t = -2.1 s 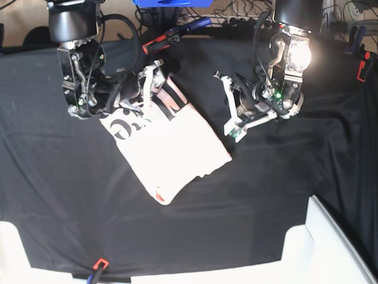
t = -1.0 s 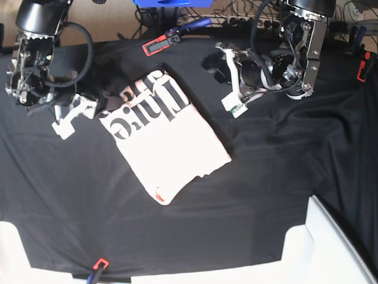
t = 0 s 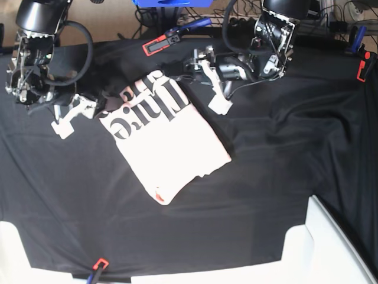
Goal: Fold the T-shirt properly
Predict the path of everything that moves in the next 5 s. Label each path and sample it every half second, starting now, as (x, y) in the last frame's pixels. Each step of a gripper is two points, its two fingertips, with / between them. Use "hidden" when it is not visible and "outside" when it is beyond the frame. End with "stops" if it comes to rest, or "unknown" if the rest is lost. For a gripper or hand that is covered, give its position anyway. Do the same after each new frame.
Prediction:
folded white T-shirt with black lettering: (165, 138) (165, 138) (164, 138) (161, 138) (172, 140) (184, 144) (189, 148) stops
robot's left gripper: (178, 69)/(167, 65) (179, 88)/(168, 85) (170, 96)/(160, 95) (159, 101)/(150, 98) (176, 102)/(175, 102) (208, 111)/(207, 111) (209, 123)/(209, 123) (222, 139)/(210, 133) (254, 170)/(254, 170) (190, 105)/(190, 105) (196, 96)/(196, 96)
robot's right gripper: (118, 104)/(102, 95) (117, 101)/(101, 92) (117, 101)/(101, 92) (118, 101)/(102, 92) (117, 101)/(101, 92) (117, 101)/(101, 92) (117, 98)/(101, 89) (117, 99)/(101, 90) (114, 109)/(97, 100) (113, 115)/(97, 106) (116, 122)/(116, 122)

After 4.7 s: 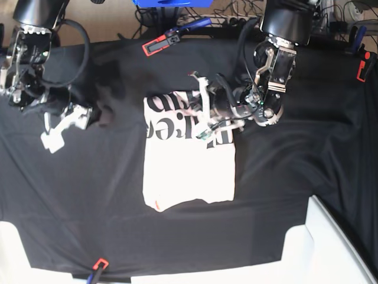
robot's left gripper: (195, 97)/(195, 96) (196, 96)/(196, 96) (200, 94)/(200, 94) (203, 93)/(203, 93) (203, 93)/(203, 93) (203, 94)/(203, 93) (206, 104)/(206, 104) (215, 114)/(215, 114) (223, 113)/(223, 113) (251, 161)/(250, 161) (289, 131)/(289, 131)
robot's right gripper: (110, 120)/(93, 113) (146, 115)/(146, 115) (151, 106)/(151, 106) (132, 111)/(132, 111) (172, 105)/(172, 105) (150, 93)/(150, 93) (142, 109)/(142, 109) (152, 116)/(152, 116) (152, 107)/(152, 107) (128, 122)/(128, 122) (95, 126)/(95, 126)

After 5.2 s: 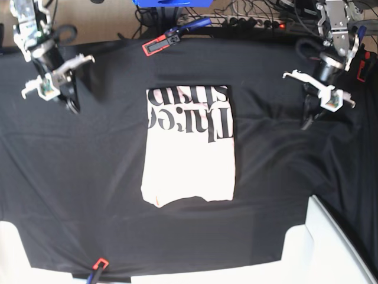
robot's left gripper: (301, 123)/(301, 123) (292, 99)/(292, 99) (255, 111)/(255, 111) (261, 110)/(260, 110) (272, 102)/(272, 102) (272, 102)/(272, 102) (272, 98)/(271, 98) (272, 98)/(271, 98) (272, 98)/(271, 98) (272, 98)/(272, 98) (259, 115)/(258, 115)
robot's right gripper: (77, 110)/(77, 110) (94, 88)/(94, 88) (137, 96)/(137, 96) (160, 90)/(145, 100) (163, 94)/(149, 105) (167, 86)/(153, 96) (165, 80)/(151, 90) (168, 89)/(159, 95) (165, 82)/(163, 84) (175, 88)/(156, 101) (164, 106)/(151, 114)

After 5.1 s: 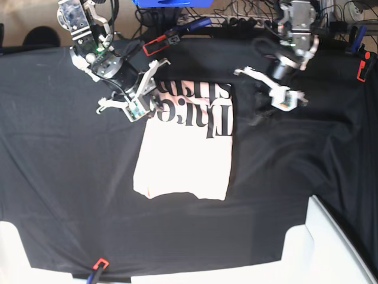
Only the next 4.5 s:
robot's left gripper: (248, 118)/(248, 117) (214, 105)/(214, 105) (226, 103)/(226, 103) (235, 109)/(234, 109) (237, 113)/(237, 113) (260, 109)/(260, 109) (280, 84)/(280, 84) (287, 37)/(287, 37) (272, 4)/(271, 4) (223, 2)/(223, 2)
robot's right gripper: (161, 107)/(153, 111) (176, 97)/(175, 98) (165, 101)/(164, 101) (162, 103)/(160, 104) (155, 115)/(154, 115) (153, 123)/(152, 123) (115, 106)/(114, 106) (96, 47)/(96, 47) (112, 11)/(112, 11) (122, 20)/(122, 20)

